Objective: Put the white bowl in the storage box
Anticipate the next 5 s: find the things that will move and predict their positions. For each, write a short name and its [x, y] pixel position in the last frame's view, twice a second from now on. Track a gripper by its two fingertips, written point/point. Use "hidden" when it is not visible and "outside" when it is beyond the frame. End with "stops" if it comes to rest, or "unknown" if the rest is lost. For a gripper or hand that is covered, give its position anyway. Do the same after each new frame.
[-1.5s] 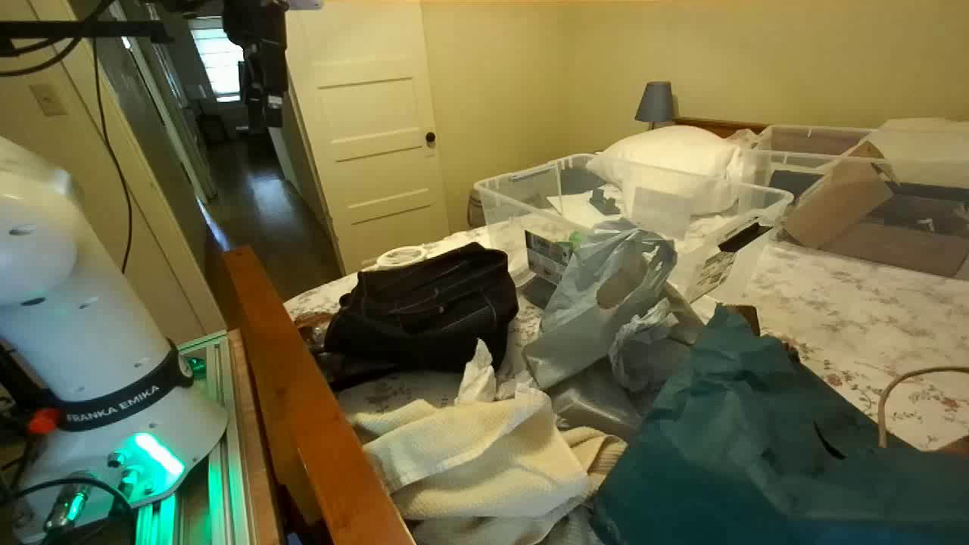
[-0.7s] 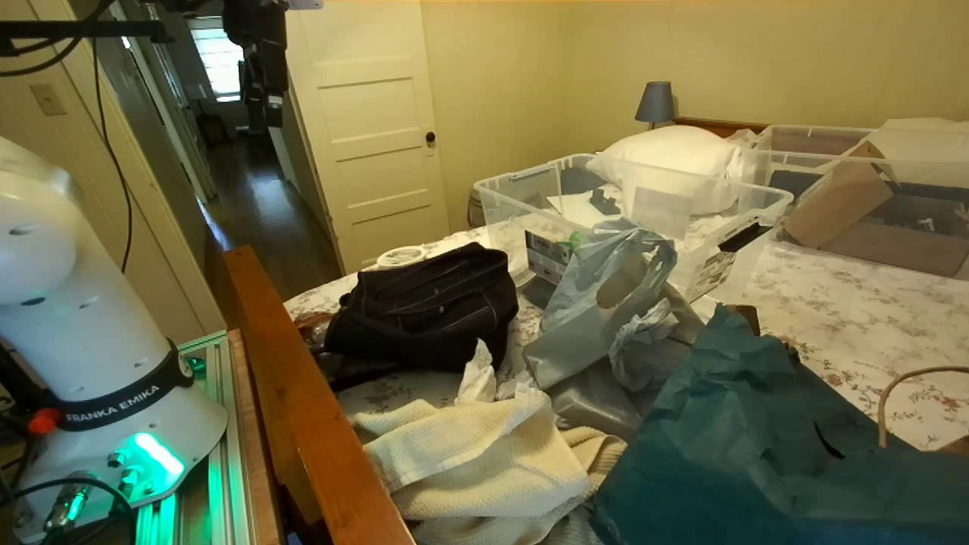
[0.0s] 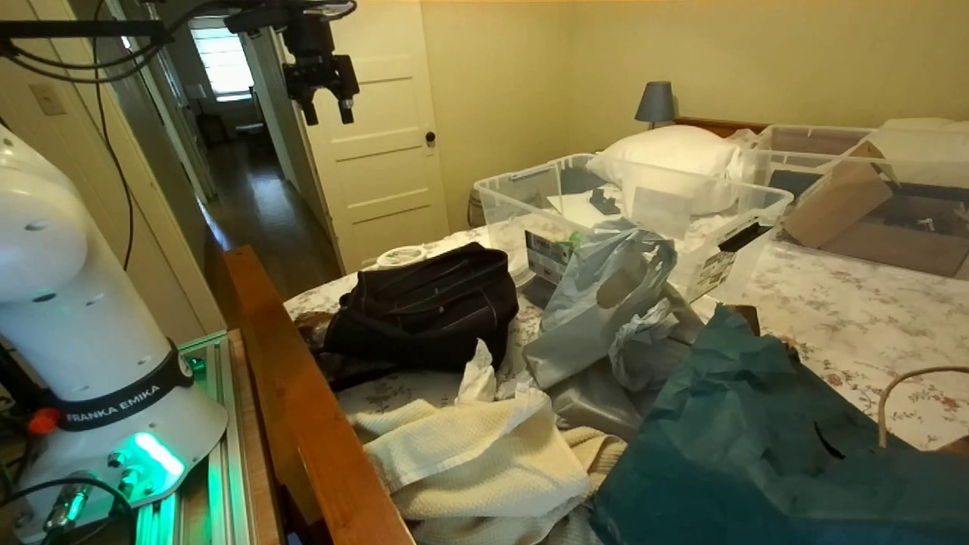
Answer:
gripper: [349, 123]/[317, 125] [372, 144]/[332, 141] [374, 145]/[333, 142] [381, 160]/[342, 154] [397, 189]/[363, 181] [395, 213]/[363, 202] [397, 216]/[365, 204] [402, 223]/[371, 211] [413, 232]/[383, 220] [418, 241]/[389, 229] [421, 247]/[392, 234]

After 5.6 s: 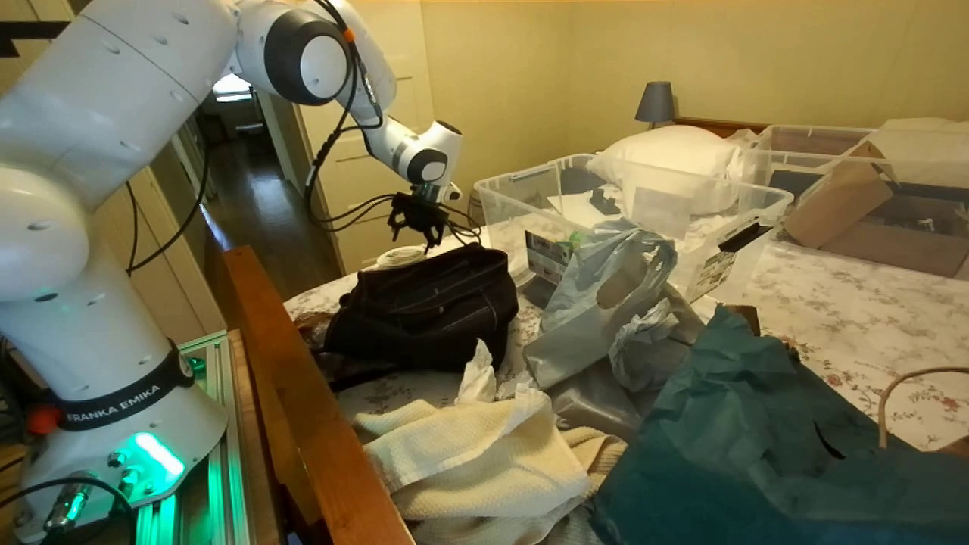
gripper: [425, 253]/[396, 242] [427, 256]/[398, 244] [432, 251]/[404, 240] [433, 247]/[405, 237] [431, 249]/[408, 242] [434, 249]/[410, 242] [432, 251]/[415, 246] [429, 251]/[417, 248] [424, 249]/[424, 249] [427, 247]/[427, 247] [430, 243]/[429, 243]

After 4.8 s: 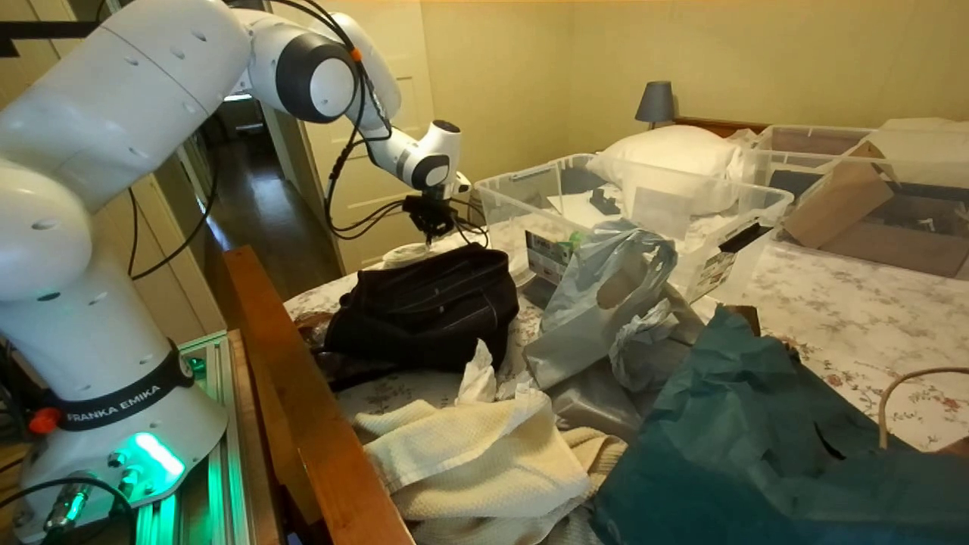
white bowl: [407, 259] [409, 257] [410, 256] [411, 255] [418, 251] [429, 246] [439, 236] [447, 229] [447, 214] [449, 205] [459, 195]
gripper: [429, 243]/[429, 243] [429, 240]/[428, 240] [427, 235]/[427, 235] [427, 236]/[426, 236] [434, 230]/[434, 230] [436, 220]/[436, 220] [448, 207]/[448, 207] [456, 204]/[456, 204] [452, 190]/[452, 190] [452, 180]/[452, 179] [460, 174]/[460, 174]

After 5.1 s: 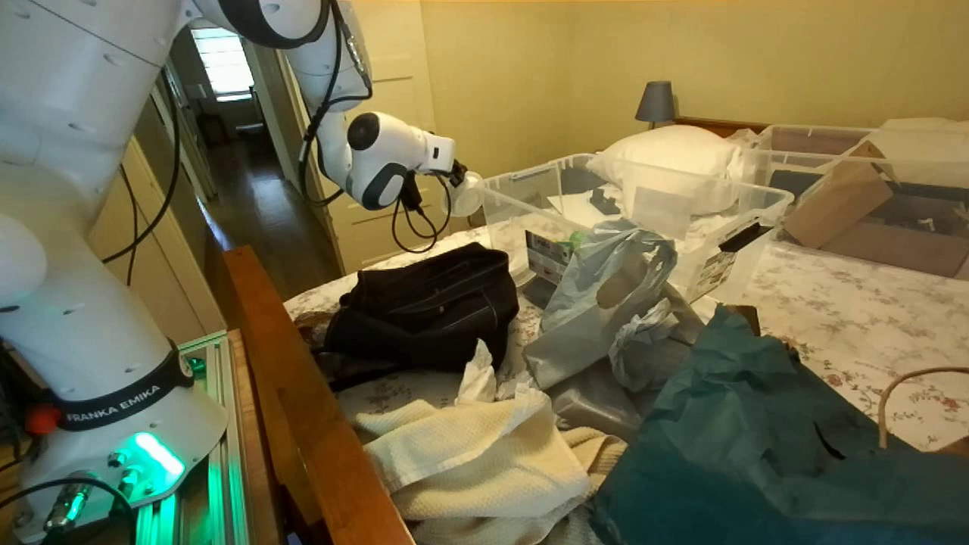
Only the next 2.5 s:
white bowl: [460, 194] [474, 175] [493, 158] [513, 141] [530, 148] [539, 220]
gripper: [462, 171]/[462, 171] [473, 151]/[472, 150] [486, 130]/[486, 129] [509, 106]/[509, 105] [532, 118]/[532, 117] [533, 145]/[532, 135]

